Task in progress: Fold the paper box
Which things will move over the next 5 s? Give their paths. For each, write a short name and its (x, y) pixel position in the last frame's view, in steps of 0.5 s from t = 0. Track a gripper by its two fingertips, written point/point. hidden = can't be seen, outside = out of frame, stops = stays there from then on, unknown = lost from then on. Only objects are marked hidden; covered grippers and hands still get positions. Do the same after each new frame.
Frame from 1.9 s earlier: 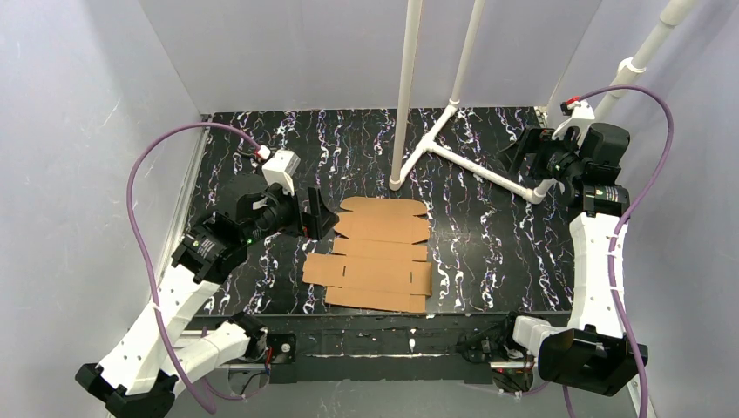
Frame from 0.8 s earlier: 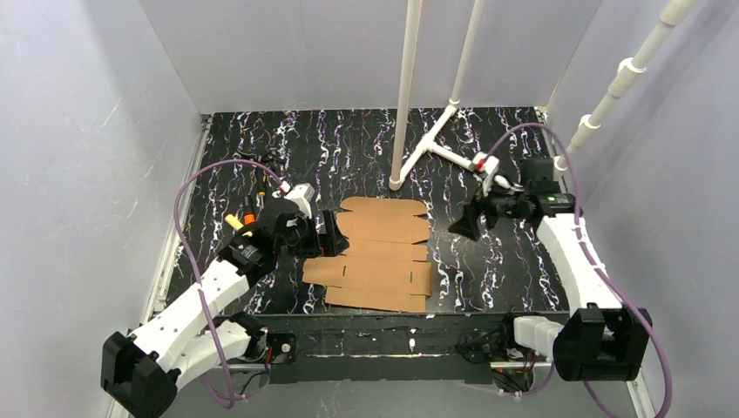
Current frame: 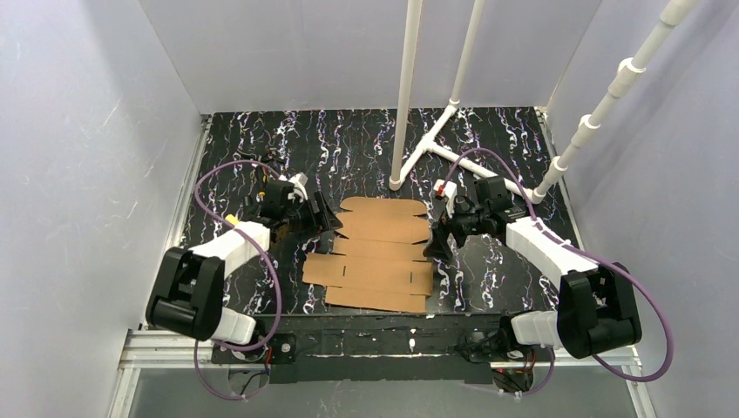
brown cardboard box blank: (375, 255) (375, 255) (377, 254) (374, 251) (368, 248) (369, 244) (376, 240) (385, 245) stops
robot's left gripper: (322, 232)/(341, 224) (334, 225)/(344, 219) (339, 223)/(342, 221) (334, 220)/(335, 220) (325, 218)/(326, 218) (323, 218)/(324, 218) (325, 217)/(327, 216) (305, 212)/(327, 205) (317, 211)/(333, 201) (339, 224)/(348, 216) (353, 224)/(354, 223)
robot's right gripper: (423, 252)/(433, 231) (421, 250)/(432, 230) (421, 249)/(432, 229) (425, 245)/(438, 227) (424, 252)/(438, 235) (425, 245)/(433, 238) (429, 234)/(429, 234) (440, 217)/(440, 217) (440, 213)/(440, 213) (439, 210)/(439, 210) (434, 211)/(434, 211)

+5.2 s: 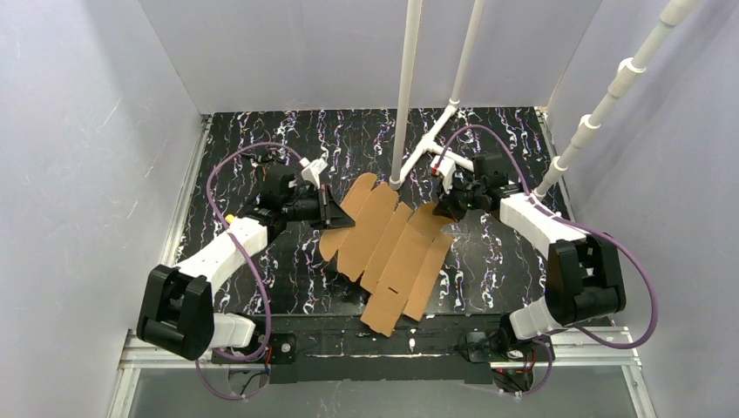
brown cardboard box blank: (387, 249) (382, 251) (381, 250) (375, 240) (370, 237) (365, 233) (367, 232) (367, 232) (366, 229) stops
robot's left gripper: (354, 223)/(355, 222) (355, 222)/(356, 222) (353, 221)/(353, 222) (351, 203)/(352, 204) (348, 205)/(349, 206) (346, 201)/(347, 202) (356, 195)/(356, 196) (356, 195)/(357, 196) (356, 196)/(356, 197) (363, 199)/(363, 200) (370, 204)/(371, 205)
robot's right gripper: (433, 211)/(433, 211) (427, 217)/(427, 217) (422, 225)/(424, 223) (421, 222)/(427, 213) (422, 226)/(431, 211) (418, 223)/(427, 207) (413, 218)/(425, 201) (412, 209)/(422, 199) (420, 203)/(420, 203) (422, 193)/(422, 193) (425, 200)/(425, 200)

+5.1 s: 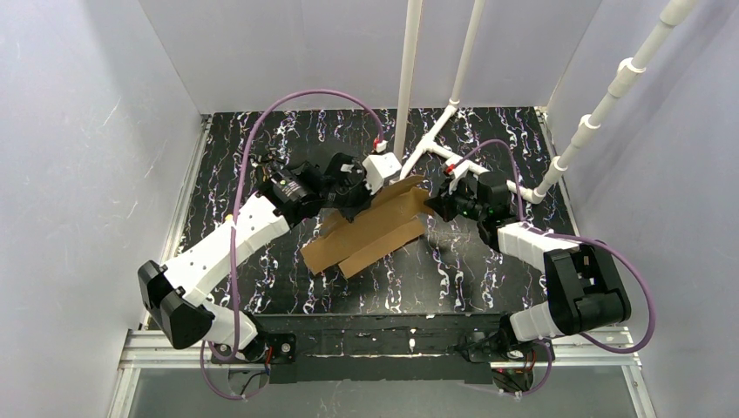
brown cardboard box blank: (368, 226) (368, 233) (370, 241) (371, 247) (371, 251) (371, 252) (391, 273) (375, 244) (366, 225) (372, 236) (373, 237)
robot's left gripper: (370, 205)/(371, 206) (371, 214)/(372, 215) (373, 225)/(374, 226) (377, 230)/(377, 231) (379, 236)/(380, 237) (383, 241)/(383, 242) (383, 241)/(383, 242) (372, 236)/(373, 237) (361, 191)/(362, 192) (368, 200)/(368, 201) (365, 205)/(366, 206)
robot's right gripper: (425, 200)/(425, 200) (425, 208)/(425, 208) (424, 215)/(424, 215) (424, 220)/(424, 220) (423, 227)/(423, 226) (423, 242)/(423, 238) (427, 255)/(426, 244) (446, 251)/(443, 235) (442, 208)/(451, 195) (434, 200)/(445, 192) (432, 211)/(444, 199)

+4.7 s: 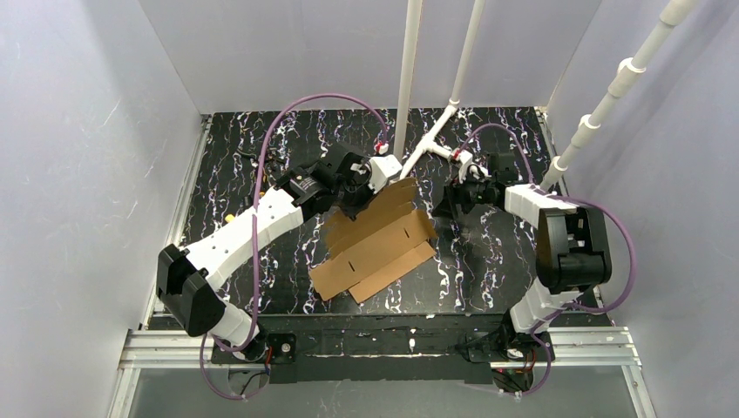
brown cardboard box blank: (374, 240) (372, 235) (375, 236) (372, 233) (365, 223) (361, 214) (360, 215) (359, 225) (358, 234) stops
robot's left gripper: (366, 205)/(367, 206) (365, 201)/(365, 201) (366, 202)/(367, 203) (370, 208)/(371, 208) (364, 199)/(364, 200) (363, 198)/(364, 199) (360, 196)/(360, 197) (362, 210)/(362, 211) (365, 222)/(366, 223) (366, 228)/(366, 228) (366, 229)/(366, 229)
robot's right gripper: (432, 212)/(443, 201) (416, 215)/(427, 200) (421, 206)/(421, 205) (421, 204)/(421, 204) (416, 191)/(416, 191) (415, 185)/(415, 185) (415, 189)/(415, 189) (415, 205)/(415, 205) (414, 212)/(414, 212) (411, 221)/(411, 220) (408, 236)/(410, 227)

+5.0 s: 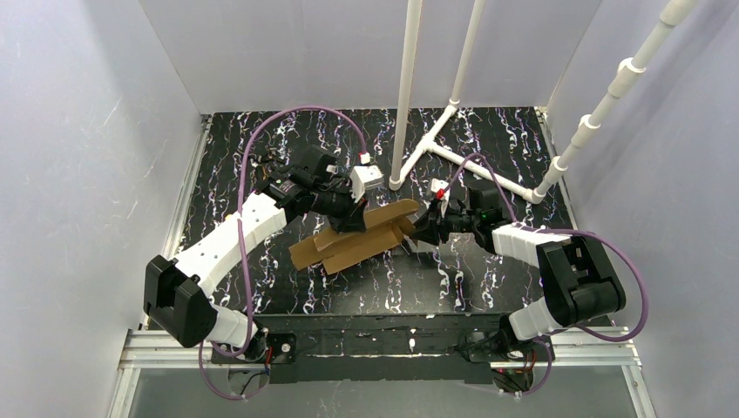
brown cardboard box blank: (354, 236) (356, 239) (356, 243) (355, 239) (352, 230) (355, 225) (359, 223) (367, 235) (374, 246) (376, 247) (376, 231)
robot's left gripper: (366, 229)/(366, 230) (365, 230)/(366, 231) (367, 237)/(368, 238) (357, 217)/(357, 218) (349, 198)/(349, 199) (350, 194)/(351, 195) (350, 200)/(350, 201) (359, 216)/(360, 217) (357, 217)/(358, 218) (355, 220)/(356, 221) (353, 208)/(354, 209)
robot's right gripper: (408, 235)/(410, 227) (407, 242)/(409, 232) (413, 240)/(413, 234) (419, 229)/(419, 219) (415, 213)/(426, 195) (398, 205)/(411, 191) (404, 192)/(406, 189) (404, 203)/(406, 201) (405, 202)/(406, 201) (404, 207)/(409, 199) (402, 207)/(407, 181)

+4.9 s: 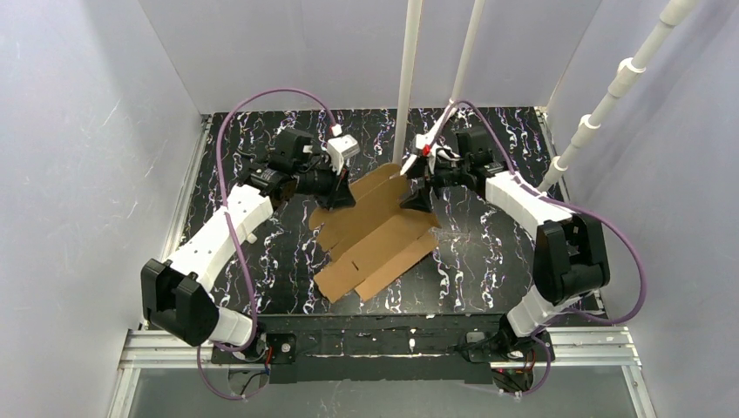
brown cardboard box blank: (375, 231) (380, 231) (383, 230) (383, 231) (383, 232) (382, 229) (375, 227) (359, 218) (355, 245) (356, 245) (357, 237)
robot's left gripper: (355, 202)/(356, 203) (361, 199)/(362, 200) (356, 201)/(365, 215) (333, 200)/(347, 224) (344, 202)/(352, 216) (352, 207)/(354, 212) (353, 211)/(354, 212) (339, 196)/(340, 197) (343, 213)/(344, 214) (339, 216)/(339, 217) (341, 209)/(341, 210)
robot's right gripper: (400, 204)/(403, 178) (397, 207)/(396, 200) (398, 208)/(398, 208) (402, 207)/(402, 207) (403, 211)/(403, 211) (404, 211)/(404, 211) (404, 211)/(404, 211) (420, 203)/(422, 183) (422, 200)/(426, 197) (406, 217)/(417, 203) (405, 214)/(408, 211)

